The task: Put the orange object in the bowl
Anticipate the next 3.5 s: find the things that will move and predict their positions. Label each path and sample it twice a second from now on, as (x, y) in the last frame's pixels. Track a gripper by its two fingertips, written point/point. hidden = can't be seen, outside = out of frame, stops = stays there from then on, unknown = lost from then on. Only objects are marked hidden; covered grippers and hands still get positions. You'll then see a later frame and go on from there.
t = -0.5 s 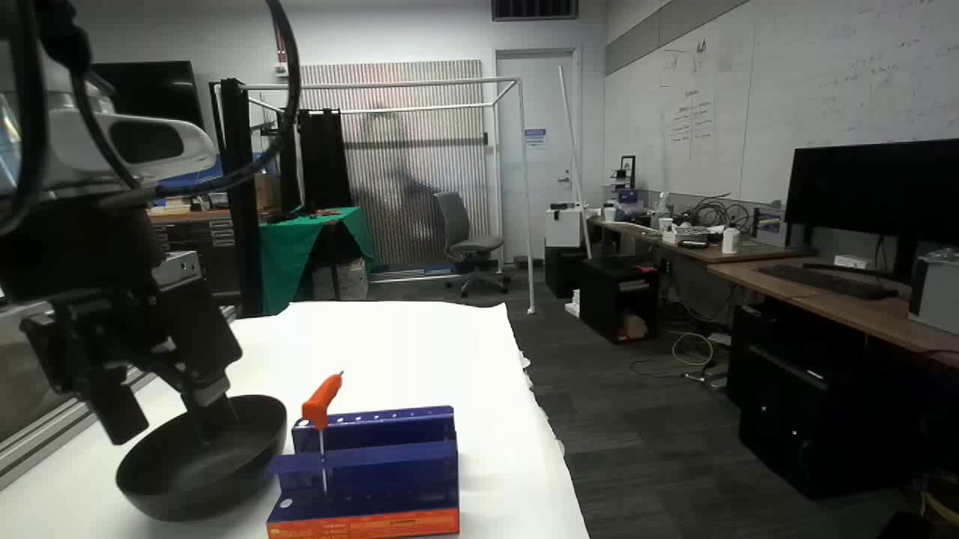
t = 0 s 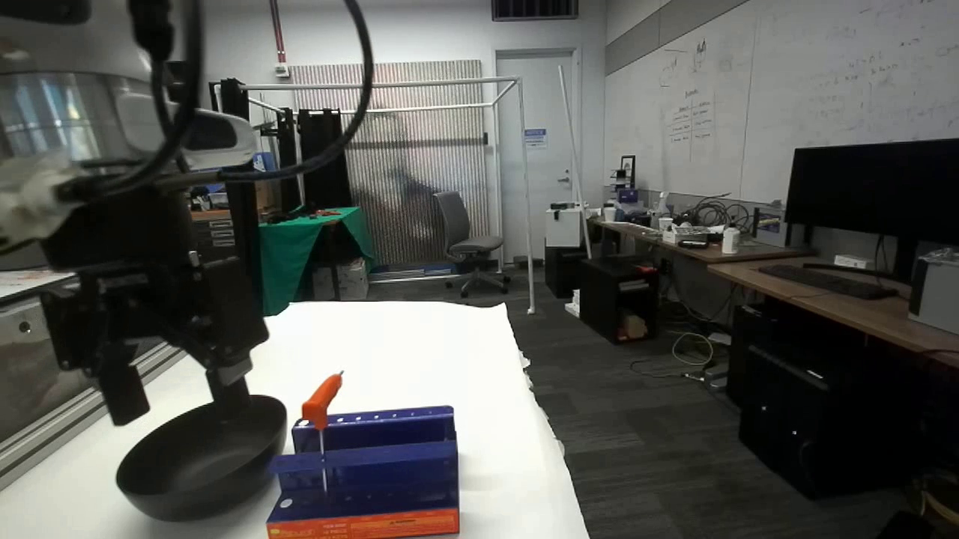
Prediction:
orange T-handle hex key: (321, 413) (321, 413) (321, 413) (320, 411) (320, 409) (304, 377) (222, 329) (180, 359)
gripper: (233, 413)/(137, 418) (290, 359)/(190, 351) (339, 395)/(256, 387) (354, 432)/(294, 428) (335, 440)/(320, 439) (324, 389)/(310, 389) (234, 333)/(219, 332) (181, 381)/(167, 374)

